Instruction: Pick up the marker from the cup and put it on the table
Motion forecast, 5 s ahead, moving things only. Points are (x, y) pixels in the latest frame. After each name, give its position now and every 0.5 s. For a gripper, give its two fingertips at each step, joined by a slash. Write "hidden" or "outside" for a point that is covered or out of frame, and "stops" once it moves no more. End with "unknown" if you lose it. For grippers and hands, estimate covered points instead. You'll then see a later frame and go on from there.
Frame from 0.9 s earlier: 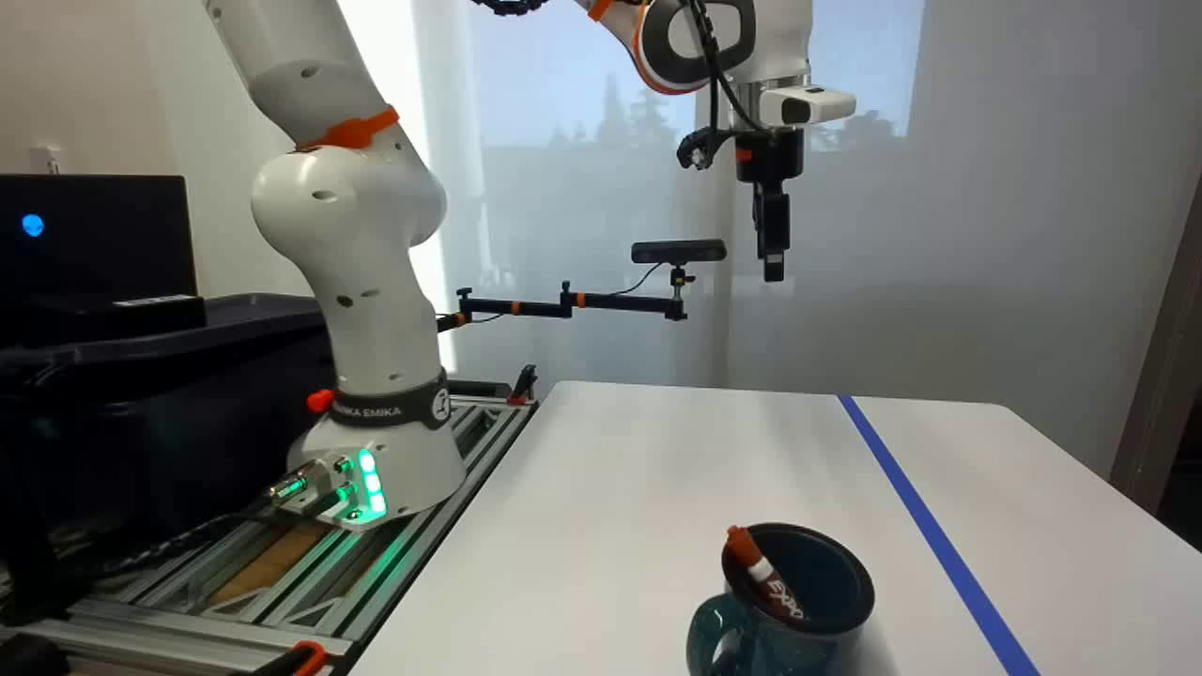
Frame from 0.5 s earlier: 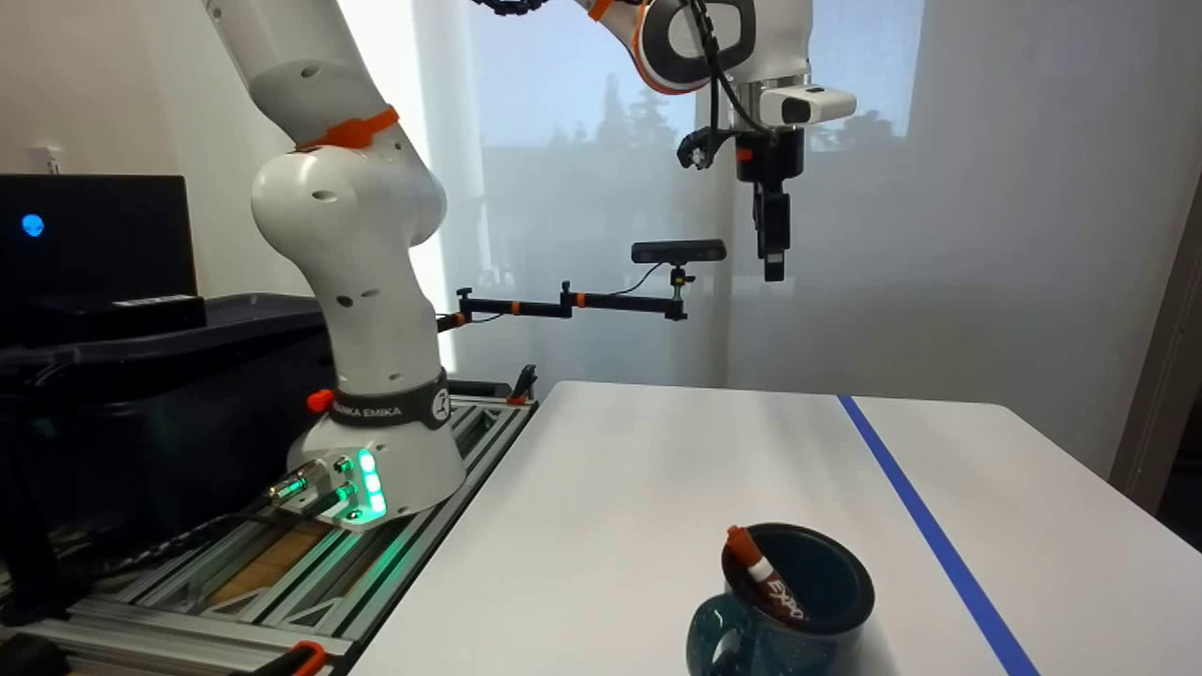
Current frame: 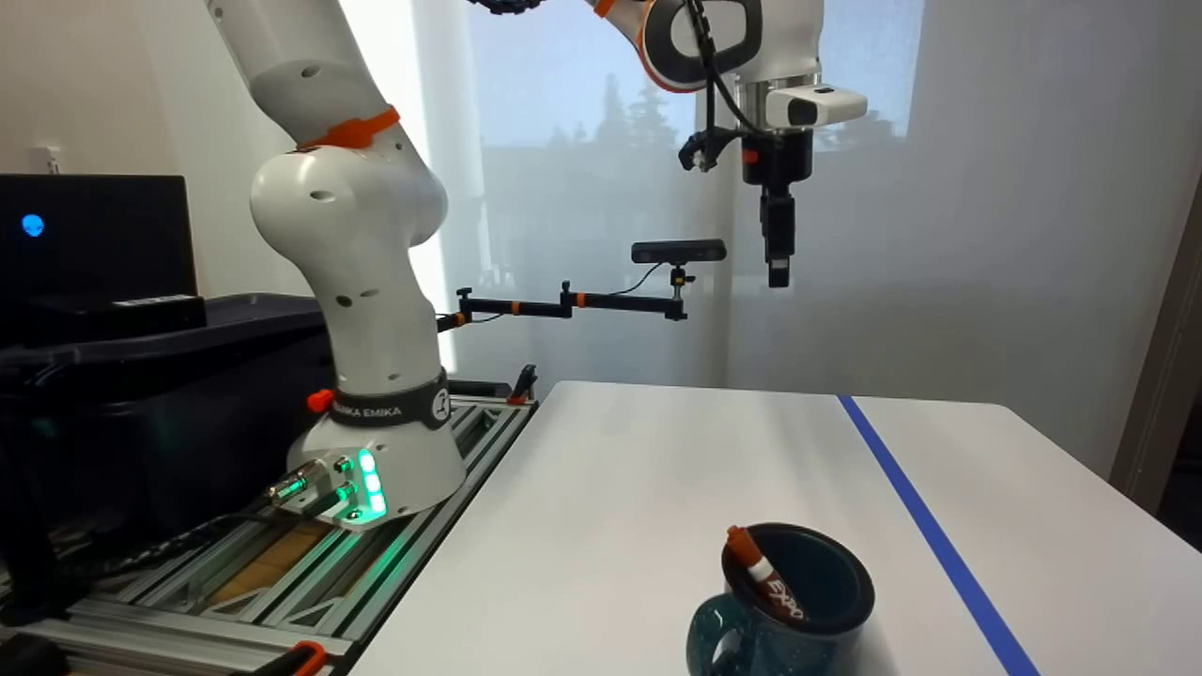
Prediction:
gripper: (780, 287)/(774, 265) (781, 315)/(791, 284) (773, 373)/(811, 328) (789, 429)/(833, 379) (808, 460)/(847, 408) (771, 525)/(818, 469) (764, 583)/(810, 525) (765, 585)/(812, 526) (767, 579)/(814, 521) (769, 601)/(809, 546) (781, 600)/(802, 565)

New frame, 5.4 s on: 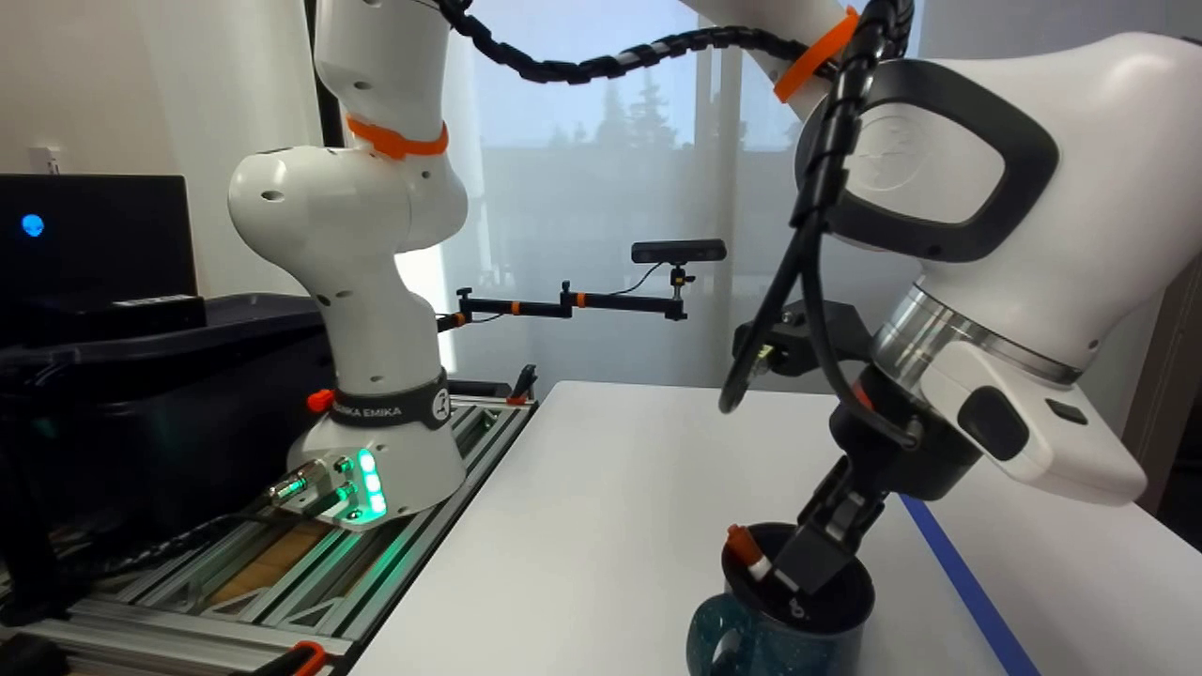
red Expo marker: (774, 582) (774, 581) (779, 569) (791, 507) (803, 445) (797, 441) (779, 475) (761, 509) (751, 508) stops
gripper: (769, 600)/(788, 567) (758, 603)/(770, 577) (762, 587)/(768, 572) (747, 491)/(752, 478) (784, 435)/(785, 424) (790, 443)/(788, 433) (774, 500)/(771, 489) (755, 527)/(751, 512) (752, 528)/(739, 484) (713, 473)/(718, 431) (710, 440)/(716, 403)

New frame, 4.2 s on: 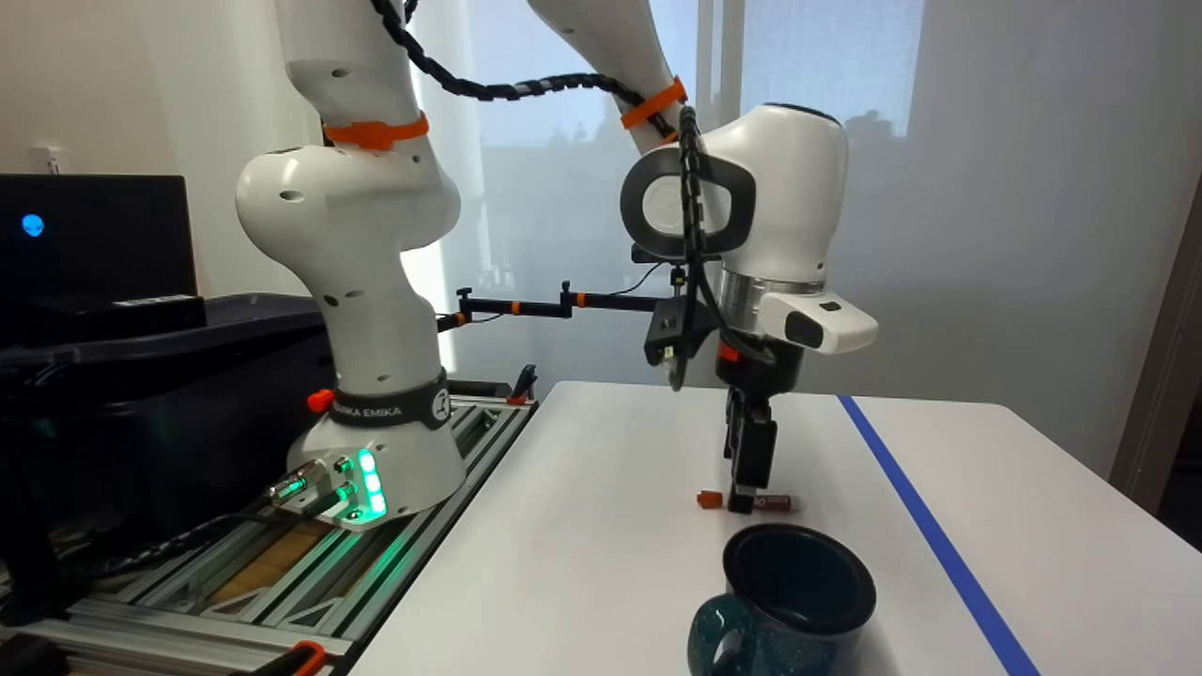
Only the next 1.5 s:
gripper: (738, 509)/(731, 460) (705, 455)/(712, 416) (713, 434)/(718, 397) (710, 431)/(715, 395)

